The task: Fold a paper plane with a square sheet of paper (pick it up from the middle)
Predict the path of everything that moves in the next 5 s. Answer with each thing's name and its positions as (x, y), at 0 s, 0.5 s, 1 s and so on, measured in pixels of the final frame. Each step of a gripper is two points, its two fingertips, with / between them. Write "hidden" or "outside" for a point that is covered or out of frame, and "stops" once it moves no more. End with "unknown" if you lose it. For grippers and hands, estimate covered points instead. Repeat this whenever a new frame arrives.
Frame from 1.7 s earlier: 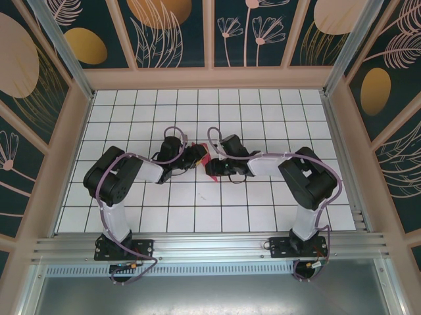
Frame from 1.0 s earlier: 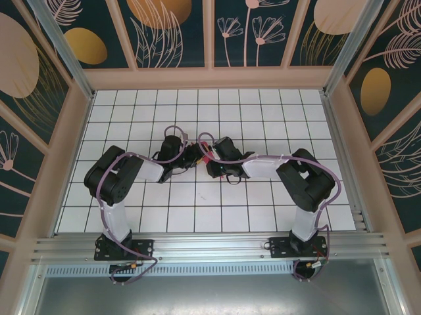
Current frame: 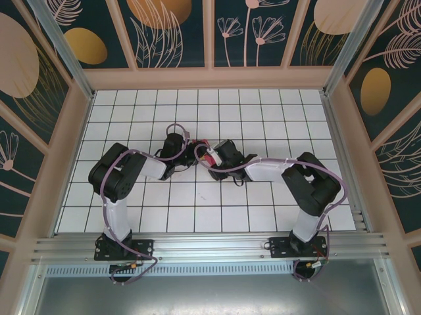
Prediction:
robot's right gripper: (213, 171)/(221, 165) (212, 171)/(220, 165) (214, 168)/(218, 165) (214, 167)/(214, 167) (212, 168)/(212, 168) (209, 172)/(209, 172) (209, 171)/(209, 171) (210, 170)/(210, 170) (210, 168)/(211, 169) (210, 167)/(214, 169) (214, 169)/(214, 169)

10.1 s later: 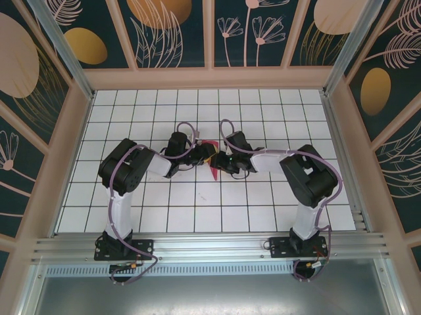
robot's right gripper: (212, 165)/(219, 167) (215, 166)/(219, 168) (218, 165)/(222, 167) (209, 166)/(209, 166) (210, 168)/(211, 168) (214, 168)/(215, 168) (211, 166)/(211, 166) (214, 169)/(214, 169) (215, 170)/(215, 170) (209, 168)/(210, 168) (213, 171)/(214, 172)

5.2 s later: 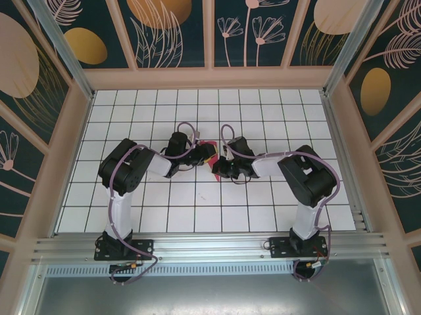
robot's left gripper: (213, 155)/(217, 151) (213, 155)/(217, 151) (213, 155)/(217, 151) (213, 156)/(217, 152) (214, 157)/(218, 153) (214, 157)/(218, 153) (214, 156)/(219, 152) (212, 147)/(216, 144) (211, 148)/(216, 146) (206, 143)/(211, 140) (200, 129)/(206, 127)
robot's right gripper: (213, 172)/(214, 172) (214, 173)/(215, 173) (216, 175)/(216, 176) (216, 176)/(217, 177) (219, 180)/(220, 181) (216, 174)/(217, 175) (214, 175)/(215, 175) (216, 176)/(216, 176) stops

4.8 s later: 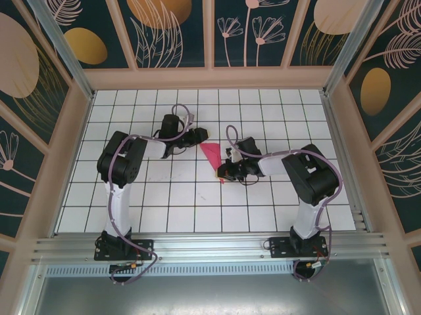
robot's left gripper: (204, 138)/(209, 135) (202, 141)/(207, 138) (212, 157)/(216, 154) (208, 151)/(212, 149) (202, 144)/(207, 141) (193, 139)/(198, 136) (203, 153)/(209, 149) (201, 156)/(208, 152) (201, 157)/(208, 153) (189, 158)/(196, 153) (181, 158)/(188, 153)
robot's right gripper: (217, 176)/(218, 176) (217, 176)/(218, 176) (217, 176)/(218, 177) (217, 176)/(218, 177) (217, 176)/(218, 176) (219, 149)/(225, 150) (234, 142)/(248, 147) (218, 154)/(226, 156) (212, 159)/(219, 161) (205, 163)/(210, 163) (210, 157)/(212, 157)

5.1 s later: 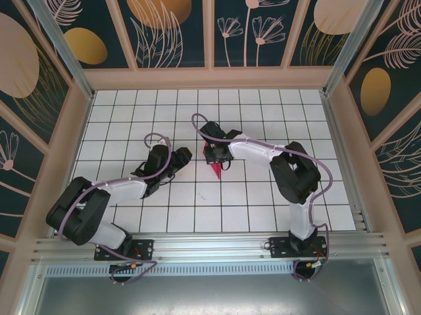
robot's left gripper: (183, 157)/(189, 152) (199, 154)/(202, 152) (207, 153)/(207, 153) (207, 156)/(208, 155) stops
robot's right gripper: (214, 157)/(216, 157) (217, 161)/(219, 161) (215, 163)/(217, 163) (215, 162)/(218, 162) (224, 148)/(225, 149) (221, 157)/(222, 157) (223, 163)/(223, 163) (219, 161)/(222, 161) (216, 157)/(224, 160) (210, 162)/(221, 165) (213, 167)/(220, 168)

